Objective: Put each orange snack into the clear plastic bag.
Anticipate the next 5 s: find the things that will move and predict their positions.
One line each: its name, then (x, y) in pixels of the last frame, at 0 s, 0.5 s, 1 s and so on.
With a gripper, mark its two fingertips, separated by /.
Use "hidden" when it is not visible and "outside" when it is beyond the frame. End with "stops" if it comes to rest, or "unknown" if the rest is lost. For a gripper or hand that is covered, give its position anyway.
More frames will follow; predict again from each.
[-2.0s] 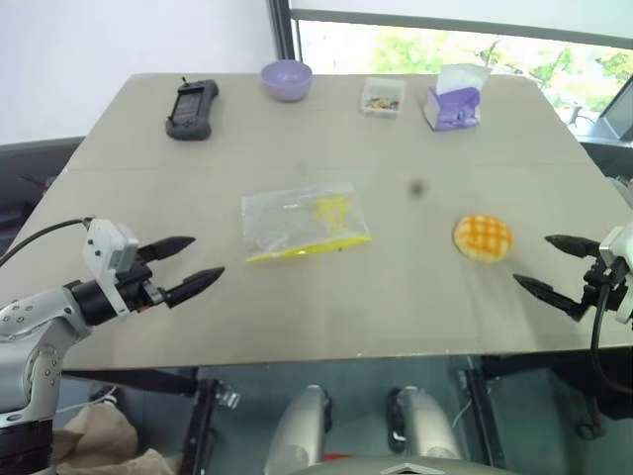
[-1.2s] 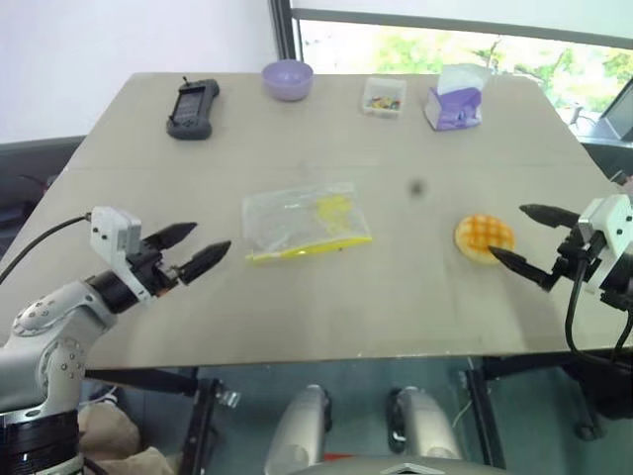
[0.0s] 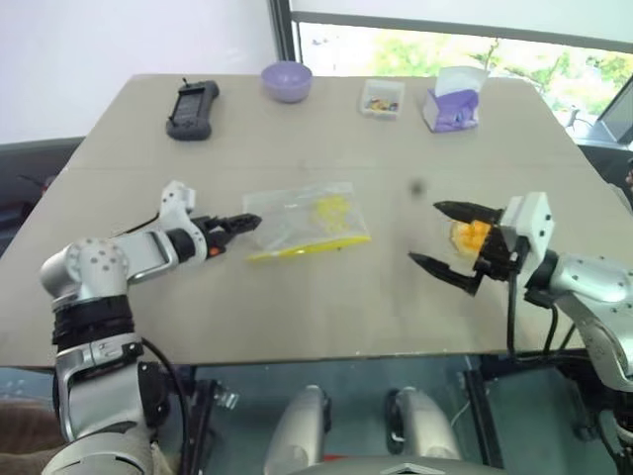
clear plastic zip bag with yellow seal: (305, 222) (318, 209) (331, 197) (339, 186) (334, 180) (329, 184) (318, 193) (319, 192) stops
left gripper: (254, 218)/(262, 220) (269, 204)/(274, 204) (283, 189)/(287, 189) (297, 177)/(299, 176) (293, 169)/(297, 166) (267, 189)/(274, 191) (287, 209)/(298, 224) (289, 209)/(298, 220) (292, 209)/(298, 216) (295, 210)/(298, 212) (298, 211)/(300, 213)
right gripper: (433, 205)/(408, 254) (420, 205)/(398, 251) (407, 205)/(387, 248) (390, 202)/(372, 241) (365, 212)/(359, 227) (374, 198)/(371, 202) (357, 192)/(355, 196) (355, 193)/(353, 198) (354, 198)/(352, 202) (353, 202)/(351, 206) (339, 206)/(336, 209)

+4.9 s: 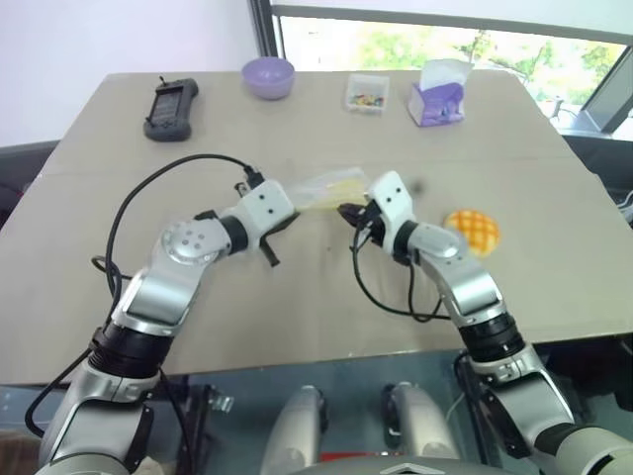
clear plastic zip bag with yellow seal: (323, 192) (327, 193) (330, 194) (334, 200) (338, 206) (335, 203) (330, 190) (329, 181) (333, 178) (343, 178) (358, 182)
round orange bun snack: (472, 234) (472, 234) (472, 234) (472, 234) (472, 234) (472, 234) (472, 234) (475, 236) (477, 237) (430, 221) (382, 206)
left gripper: (297, 210)/(300, 213) (301, 214)/(304, 216) (302, 215)/(305, 217) (307, 219)/(310, 221) (312, 223)/(315, 226) (306, 210)/(309, 213) (298, 204)/(300, 207) (296, 197)/(299, 200) (298, 193)/(301, 196) (307, 190)/(310, 193) (322, 189)/(325, 192)
right gripper: (340, 206)/(337, 210) (334, 205)/(331, 208) (332, 208)/(330, 212) (336, 211)/(333, 215) (340, 214)/(337, 218) (348, 201)/(337, 220) (372, 179)/(355, 215) (452, 209)/(429, 216) (474, 231)/(460, 232) (435, 216)/(422, 220) (393, 198)/(379, 205)

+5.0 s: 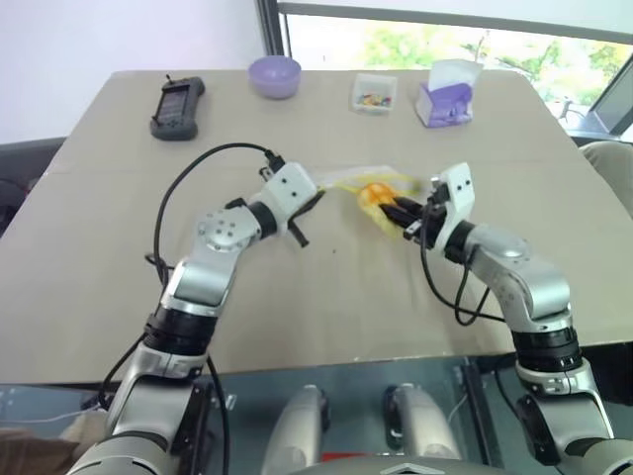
clear plastic zip bag with yellow seal: (358, 182) (355, 180) (354, 188) (341, 200) (346, 199) (338, 203) (338, 204) (355, 194) (360, 190) (357, 191) (355, 194)
round orange bun snack: (382, 206) (377, 202) (381, 199) (369, 208) (375, 204) (368, 204) (362, 201) (363, 200) (362, 196) (362, 196) (368, 199)
left gripper: (322, 189)/(325, 192) (325, 206)/(328, 208) (325, 218)/(328, 220) (336, 219)/(338, 223) (336, 224)/(338, 228) (340, 221)/(342, 225) (345, 222)/(348, 226) (327, 190)/(331, 194) (323, 179)/(327, 183) (322, 181)/(326, 185) (323, 193)/(327, 197)
right gripper: (393, 198)/(379, 205) (389, 194)/(375, 202) (392, 191)/(379, 199) (378, 200)/(366, 208) (385, 198)/(375, 206) (374, 203)/(366, 210) (362, 198)/(367, 211) (395, 182)/(377, 206) (411, 189)/(389, 226) (405, 200)/(395, 220) (405, 210)/(403, 215)

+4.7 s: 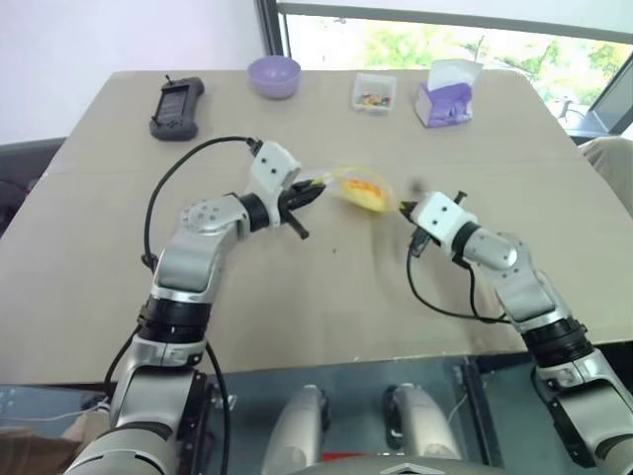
clear plastic zip bag with yellow seal: (353, 188) (356, 197) (358, 207) (359, 215) (359, 214) (359, 213) (359, 213) (356, 214) (351, 215) (350, 216) (353, 201)
round orange bun snack: (364, 194) (371, 202) (377, 209) (377, 215) (378, 215) (379, 215) (380, 215) (378, 216) (375, 218) (374, 217) (375, 202)
left gripper: (322, 182)/(326, 186) (324, 201)/(327, 204) (325, 219)/(327, 223) (328, 225)/(329, 229) (333, 220)/(334, 224) (335, 219)/(337, 223) (335, 219)/(337, 223) (335, 222)/(336, 226) (334, 229)/(335, 233) (331, 231)/(332, 235) (324, 210)/(326, 214)
right gripper: (401, 203)/(399, 208) (407, 215)/(406, 220) (414, 227)/(413, 232) (414, 227)/(401, 258) (356, 208)/(350, 243) (337, 213)/(336, 229) (338, 218)/(338, 223) (345, 222)/(345, 227) (370, 227)/(370, 233) (398, 230)/(398, 236) (411, 211)/(410, 216)

